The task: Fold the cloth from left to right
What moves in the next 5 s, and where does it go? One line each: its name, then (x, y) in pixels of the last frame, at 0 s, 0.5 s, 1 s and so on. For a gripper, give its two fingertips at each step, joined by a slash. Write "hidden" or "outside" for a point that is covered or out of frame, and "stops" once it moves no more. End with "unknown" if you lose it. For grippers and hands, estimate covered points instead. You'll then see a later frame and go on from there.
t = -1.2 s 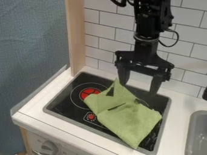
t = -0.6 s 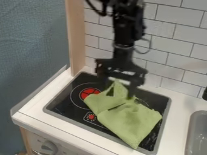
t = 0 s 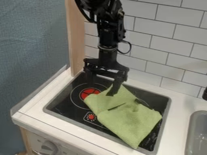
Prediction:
green cloth: (124, 113) (124, 113) (123, 113) (122, 112) (119, 111) (113, 110) (112, 107) (113, 106) (114, 107) (116, 109) (117, 110)
black robot gripper: (90, 85)/(114, 94) (92, 87)/(113, 95) (92, 90)/(112, 97) (95, 92)/(108, 96) (94, 92)/(101, 95) (87, 91)/(92, 92) (94, 86)/(98, 87) (108, 83)/(112, 85) (115, 89)/(122, 92) (119, 97)/(131, 102) (123, 105)/(139, 111)

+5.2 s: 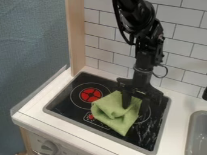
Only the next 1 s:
black robot gripper: (125, 108)/(143, 115) (123, 100)/(146, 108) (120, 88)/(146, 97)

